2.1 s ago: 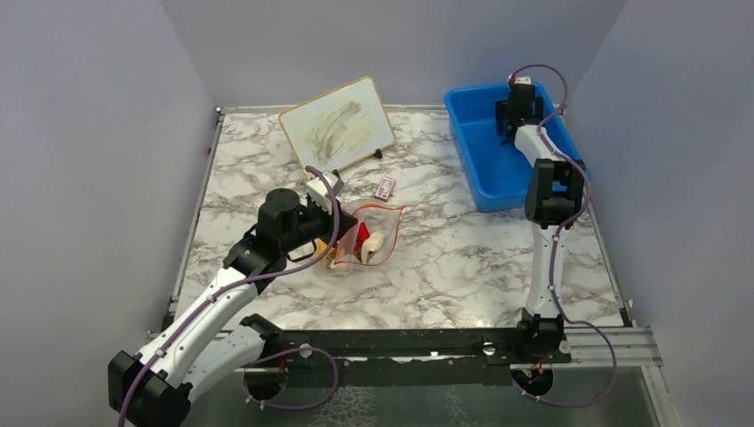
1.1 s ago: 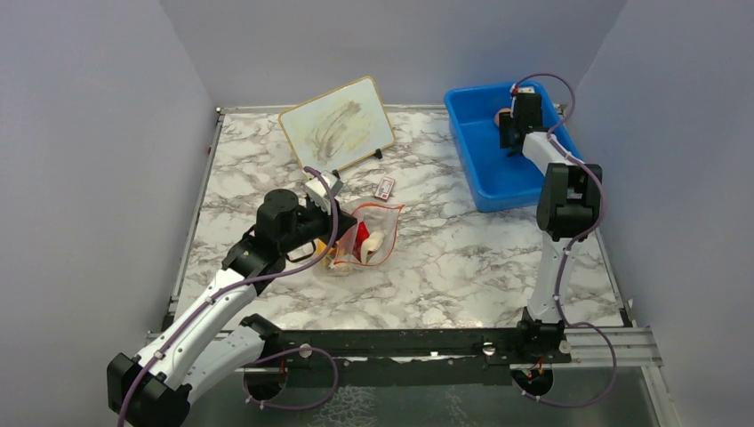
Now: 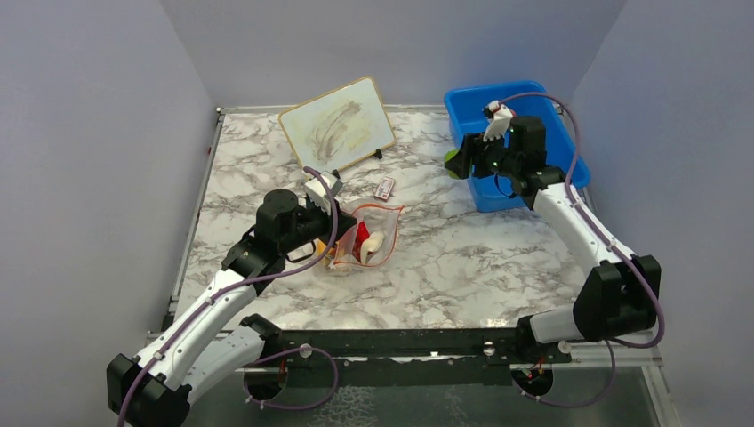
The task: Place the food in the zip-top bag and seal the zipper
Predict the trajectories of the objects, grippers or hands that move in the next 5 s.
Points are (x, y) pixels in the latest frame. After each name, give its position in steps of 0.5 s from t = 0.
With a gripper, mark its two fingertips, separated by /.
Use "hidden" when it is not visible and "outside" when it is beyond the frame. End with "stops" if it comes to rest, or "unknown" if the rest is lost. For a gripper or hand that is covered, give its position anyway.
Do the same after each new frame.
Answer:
green round fruit: (456, 163) (416, 188) (381, 218) (374, 224) (372, 237) (364, 249) stops
robot's right gripper: (449, 163)/(467, 159) (409, 191)/(423, 180) (376, 224)/(387, 209) (368, 230)/(382, 215) (365, 228)/(382, 210) (366, 222)/(384, 204) (397, 167)/(425, 153) (460, 136)/(486, 132) (491, 126)/(512, 125) (494, 116)/(520, 115) (491, 127)/(515, 126)

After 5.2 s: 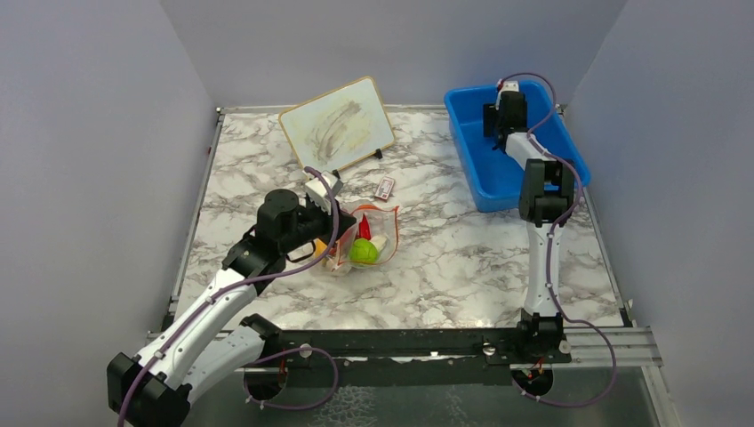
orange peach: hidden hidden hidden (496, 133) (468, 154) (429, 188) (391, 223) (381, 225) (371, 226) (363, 222) (362, 221)
robot's right gripper: (492, 128)/(515, 127) (496, 126)/(511, 125) (494, 134)/(509, 133) (491, 141)/(506, 141) (470, 159)/(483, 159) (432, 192)/(443, 188) (394, 231)/(404, 224) (373, 239)/(383, 231) (368, 240)/(382, 231) (363, 234)/(380, 223) (385, 241)/(394, 217)

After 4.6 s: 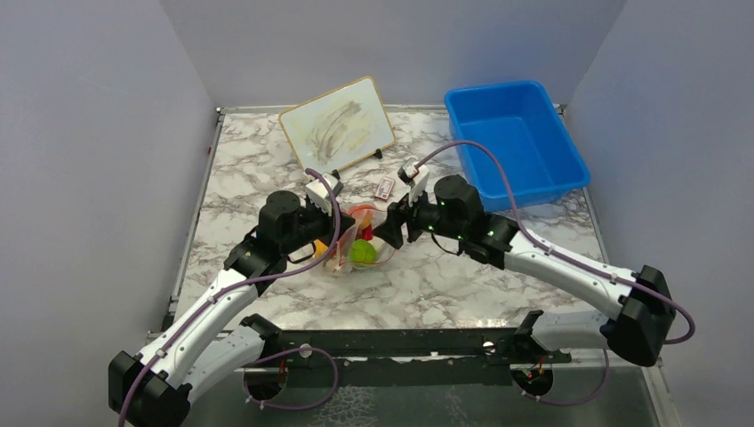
green round fruit: (362, 252) (362, 252) (362, 252) (361, 253) (361, 253) (360, 255) (369, 257) (378, 261) (383, 259) (384, 252) (378, 237)
orange peach: (362, 222) (362, 221) (362, 221) (362, 221) (363, 221) (365, 221) (385, 226) (396, 228) (397, 226) (403, 227) (417, 234)
clear zip-top bag with orange zipper: (358, 239) (358, 239) (358, 239) (358, 239) (357, 239) (357, 239) (370, 239) (381, 240) (386, 239) (390, 235) (396, 226)
red chili pepper: (366, 237) (366, 237) (366, 237) (366, 238) (365, 238) (366, 238) (374, 240) (386, 244) (395, 242) (404, 242) (411, 247)
yellow bell pepper: (325, 248) (325, 248) (325, 248) (325, 248) (325, 248) (327, 248) (345, 246) (358, 247) (361, 247) (365, 249) (372, 255)
white mushroom-like food piece: (376, 247) (376, 247) (376, 247) (376, 247) (376, 247) (376, 248) (386, 250) (394, 251) (398, 248) stops
robot's left gripper: (355, 219)/(355, 219) (355, 218)/(355, 218) (356, 219)/(356, 219) (356, 219)/(356, 219) (356, 219)/(356, 220) (356, 221)/(357, 221) (351, 209)/(363, 222) (347, 220)/(357, 243) (349, 242)/(356, 269) (356, 251)/(361, 274) (352, 227)/(352, 227)
robot's right gripper: (373, 231)/(388, 215) (393, 240)/(399, 216) (408, 217)/(408, 203) (395, 210)/(393, 195) (392, 218)/(389, 207) (388, 215)/(388, 214) (401, 213)/(401, 212) (423, 217)/(423, 215) (429, 212)/(430, 211) (430, 211)/(430, 210) (440, 194)/(441, 192)

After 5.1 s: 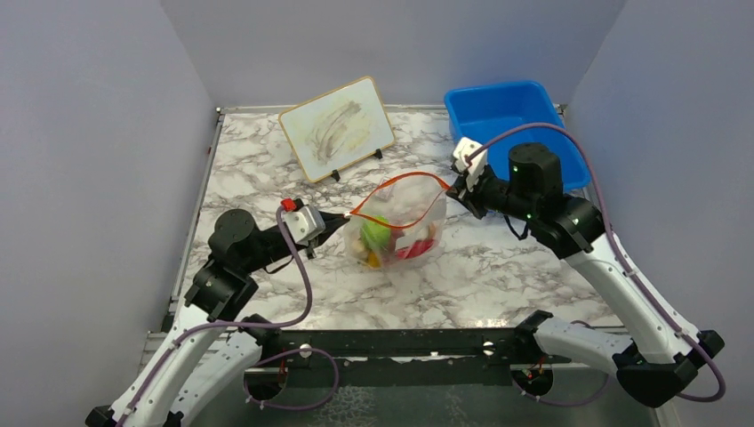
green round fruit: (376, 232) (379, 245) (385, 244) (385, 244) (385, 244) (387, 245) (386, 246) stops
clear zip-top bag with orange zipper: (397, 223) (396, 237) (396, 238) (396, 239) (396, 242) stops
red chili pepper: (413, 249) (409, 264) stops
yellow bell pepper: (373, 256) (372, 267) stops
white mushroom-like food piece: (401, 242) (398, 256) stops
robot's left gripper: (350, 216)/(350, 216) (356, 232)/(356, 232) (358, 234)/(358, 234) (357, 236)/(357, 236) (358, 238)/(358, 238) (359, 240)/(359, 240) (358, 240)/(358, 240) (357, 241)/(357, 241) (356, 242)/(356, 242) (354, 238)/(357, 245) (361, 236)/(362, 239)
robot's right gripper: (446, 191)/(447, 190) (443, 219)/(448, 210) (432, 220)/(441, 200) (409, 219)/(411, 198) (363, 240)/(361, 224) (358, 241)/(355, 228) (355, 240)/(353, 235) (355, 236)/(354, 234) (361, 237)/(361, 235) stops

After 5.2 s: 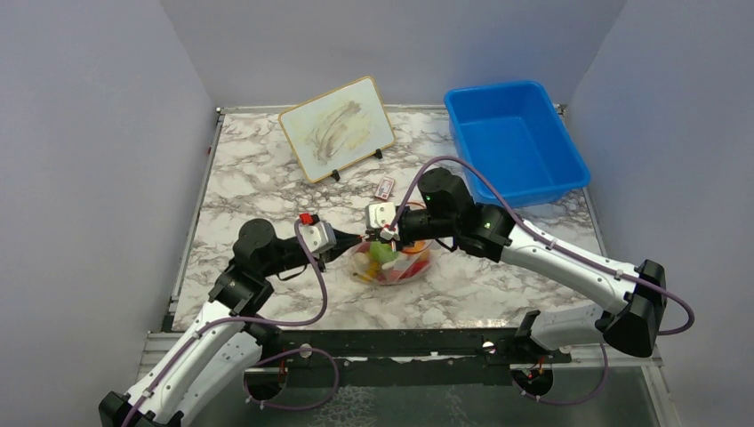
green round fruit: (383, 249) (379, 246) (373, 240) (366, 236) (360, 235) (358, 234) (360, 234) (359, 241) (359, 250) (367, 244) (376, 236)
orange peach: (415, 245) (413, 247) (407, 248) (401, 246) (395, 246) (393, 246) (396, 246) (395, 258) (389, 274) (386, 268) (390, 264)
clear zip-top bag with orange zipper: (392, 247) (389, 247) (383, 245) (376, 242) (370, 241) (367, 241) (369, 241) (369, 248) (366, 250) (367, 238) (370, 235)
red chili pepper: (411, 269) (403, 266) (393, 262) (384, 259) (378, 258) (374, 257) (377, 257) (376, 268) (374, 279) (377, 266) (384, 256)
yellow bell pepper: (370, 271) (365, 269) (358, 262) (351, 258) (345, 256) (342, 255) (345, 254) (342, 262) (335, 273) (335, 265) (338, 258)
white mushroom-like food piece: (396, 261) (391, 258) (384, 253) (376, 250) (370, 248) (367, 248) (370, 248) (368, 256) (363, 263) hidden hidden
robot's left gripper: (362, 237)/(362, 237) (352, 232)/(352, 232) (337, 220)/(337, 220) (328, 218)/(328, 218) (321, 214)/(321, 214) (316, 212)/(316, 212) (316, 213)/(316, 213) (313, 215)/(314, 215) (309, 215)/(310, 216) (297, 184)/(321, 191) (296, 189)/(333, 198)
robot's right gripper: (366, 237)/(366, 234) (379, 225)/(379, 223) (395, 215)/(395, 213) (403, 213)/(403, 211) (409, 211)/(409, 208) (421, 208)/(421, 206) (430, 207)/(431, 205) (436, 222)/(437, 220) (416, 227)/(417, 225) (420, 206)/(422, 203) (412, 196)/(436, 175)

